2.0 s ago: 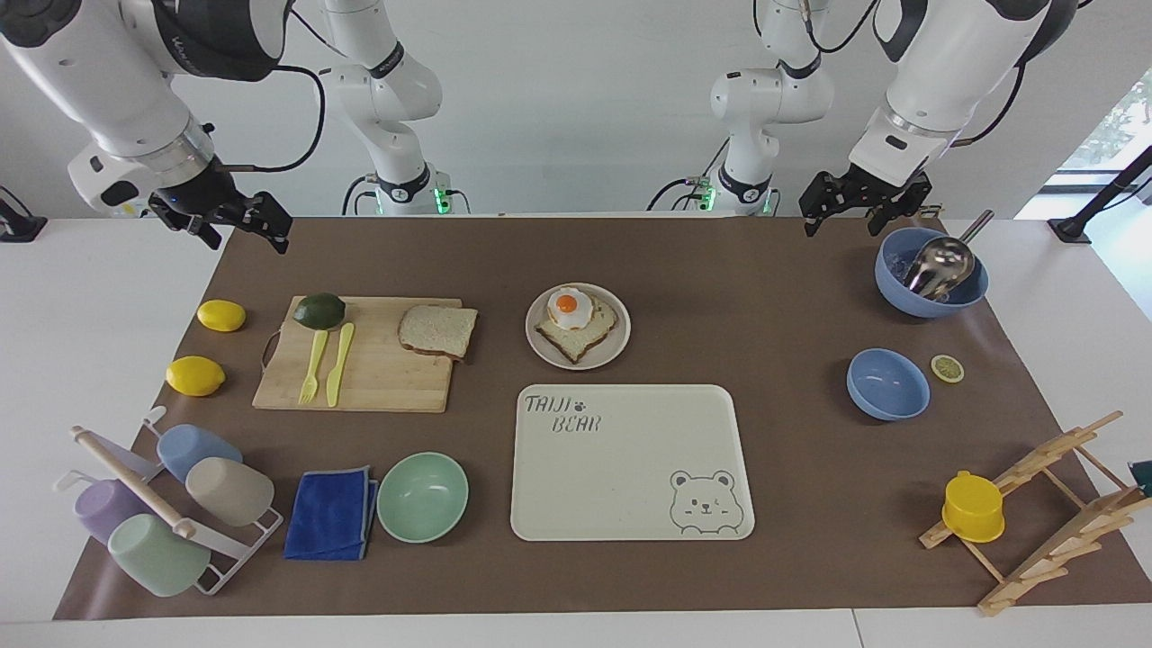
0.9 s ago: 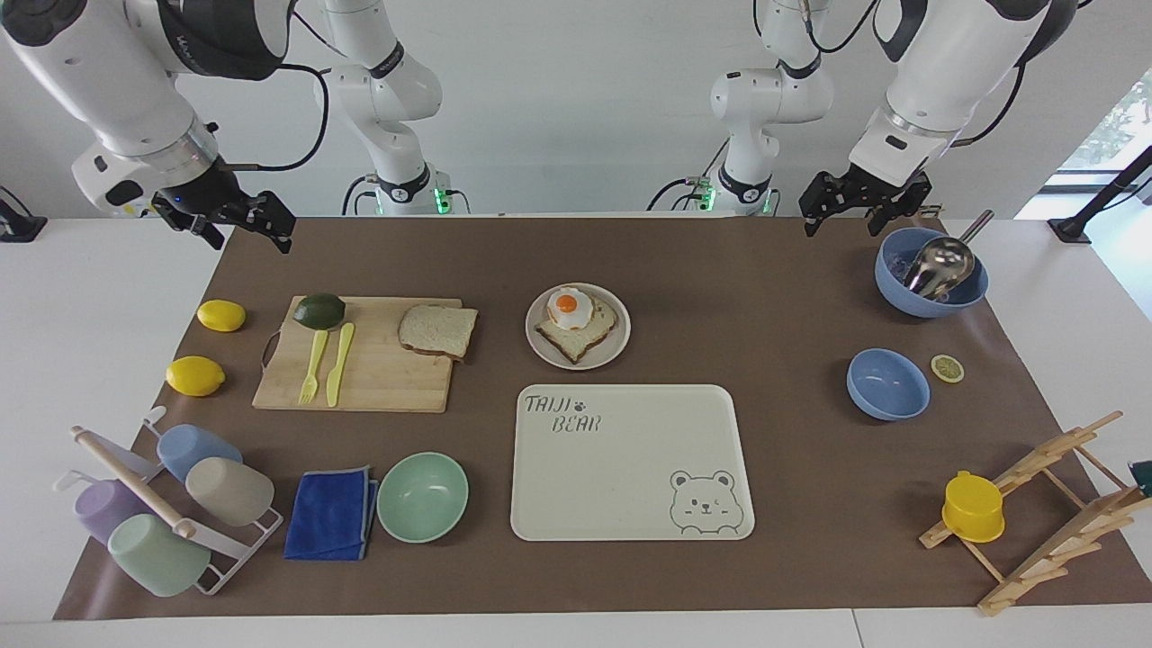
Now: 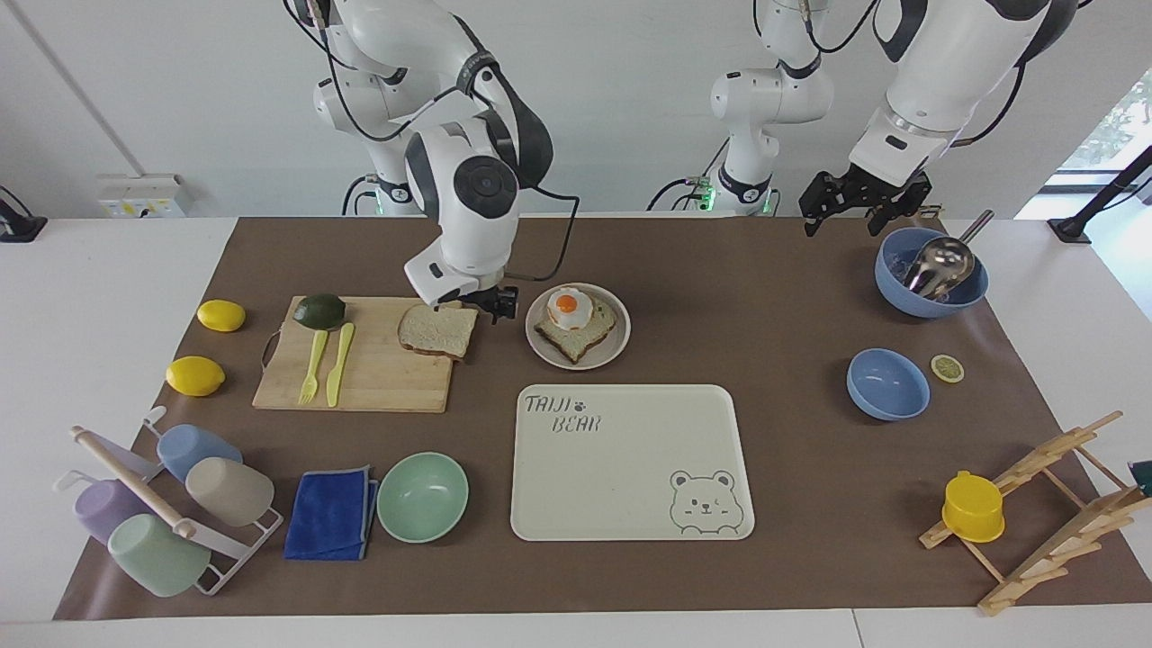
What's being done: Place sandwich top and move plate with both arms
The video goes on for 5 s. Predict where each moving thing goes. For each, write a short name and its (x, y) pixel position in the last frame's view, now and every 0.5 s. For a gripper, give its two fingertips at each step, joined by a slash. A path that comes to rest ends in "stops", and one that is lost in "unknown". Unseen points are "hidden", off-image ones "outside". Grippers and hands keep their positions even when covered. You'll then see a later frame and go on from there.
plain bread slice: (437, 331) (437, 331) (437, 331) (437, 331) (437, 331) (437, 331) (437, 331) (437, 331) (434, 331) (499, 331) (544, 321)
robot's right gripper: (440, 308)/(492, 320) (464, 331)/(509, 345) (459, 322)/(496, 334) (459, 321)/(487, 329) (456, 323)/(483, 331) (456, 322)/(481, 330) (456, 322)/(478, 328) (453, 320)/(477, 327) (463, 321)/(470, 323) (513, 310)/(517, 310) (574, 295)/(578, 295)

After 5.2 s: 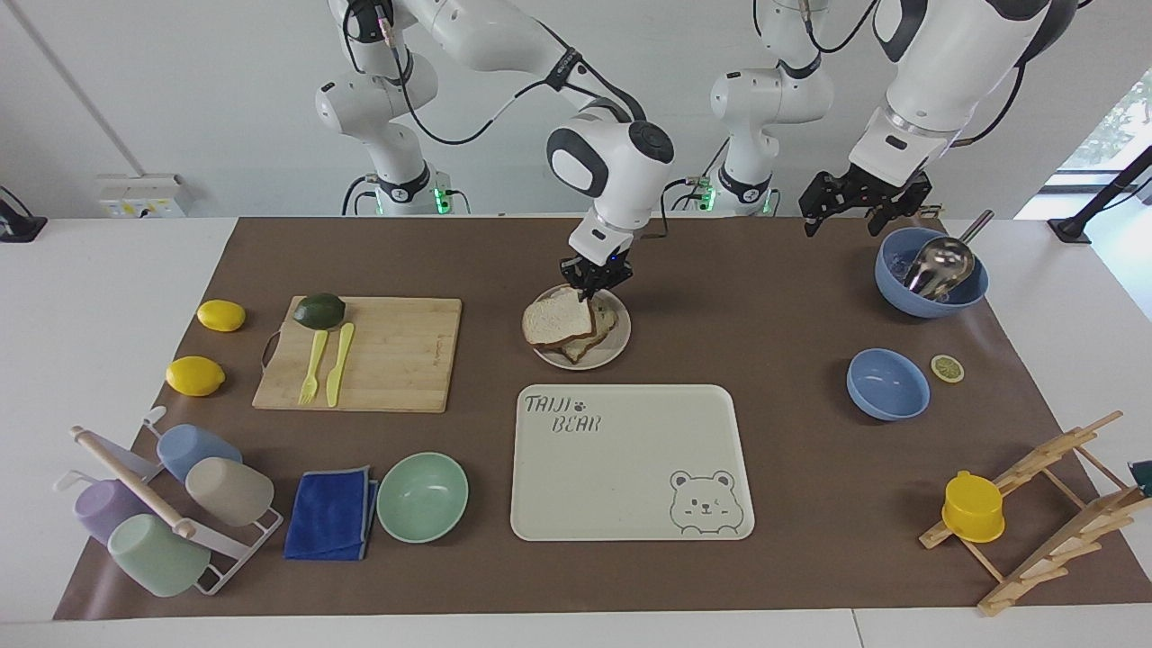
robot's left gripper: (813, 231)/(873, 229) (813, 231)/(873, 229) (813, 231)/(873, 229) (813, 231)/(873, 229) (813, 231)/(873, 229) (813, 231)/(873, 229) (809, 230)/(869, 229) (737, 243)/(795, 244) (658, 291)/(708, 292) (633, 321)/(679, 321) (620, 317)/(662, 314)
robot's right gripper: (581, 299)/(585, 299) (590, 302)/(594, 302) (588, 299)/(598, 298) (561, 295)/(606, 294) (417, 272)/(476, 274) (307, 257)/(369, 259) (290, 258)/(351, 262) (264, 253)/(326, 256) (258, 252)/(320, 254) (244, 251)/(305, 256) (226, 251)/(287, 254)

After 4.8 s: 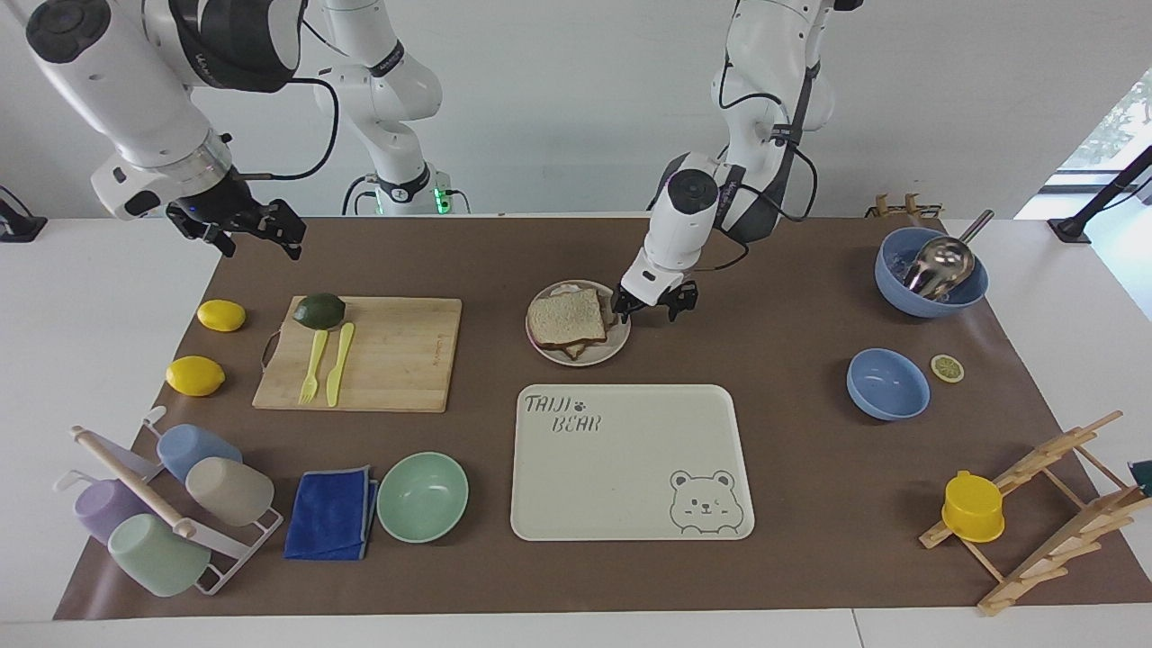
plain bread slice: (565, 319) (565, 319) (565, 319) (565, 319) (567, 319) (578, 321) (579, 324) (586, 324) (620, 368) (616, 429) (624, 449)
round beige plate: (578, 326) (578, 326) (578, 326) (578, 326) (579, 324) (589, 325) (592, 326) (601, 326) (633, 370) (629, 430) (636, 450)
bread slice with egg topping: (576, 328) (576, 328) (576, 328) (576, 328) (577, 326) (587, 327) (590, 328) (599, 328) (631, 371) (627, 433) (634, 453)
fried egg: (569, 308) (569, 308) (569, 308) (569, 308) (570, 306) (582, 306) (585, 305) (592, 304) (620, 344) (616, 403) (621, 421)
robot's left gripper: (625, 319)/(669, 316) (615, 315)/(654, 312) (615, 318)/(636, 317) (617, 318)/(632, 317) (623, 318)/(626, 318) (635, 319)/(638, 319) (642, 317)/(645, 317) (653, 317)/(655, 317) (689, 357)/(692, 357) (682, 420)/(685, 419) (689, 433)/(691, 433)

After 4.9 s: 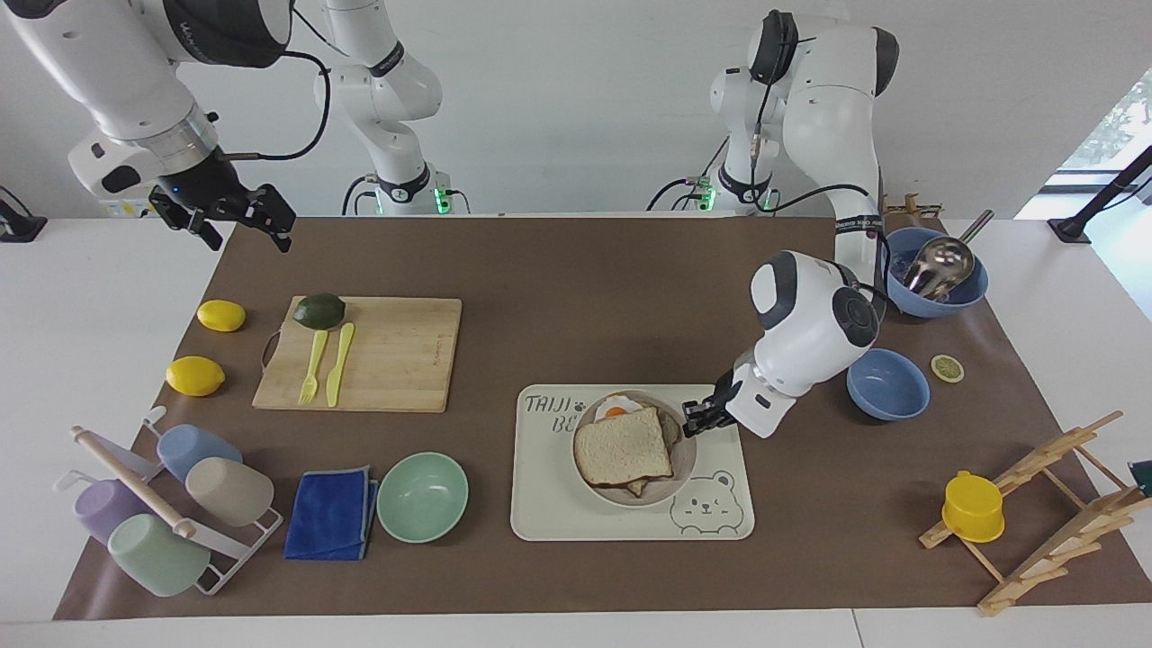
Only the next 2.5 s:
robot's left gripper: (689, 432)/(691, 431) (689, 436)/(693, 435) (711, 429)/(752, 425) (802, 337)/(859, 331) (823, 234)/(884, 229) (820, 240)/(879, 236)

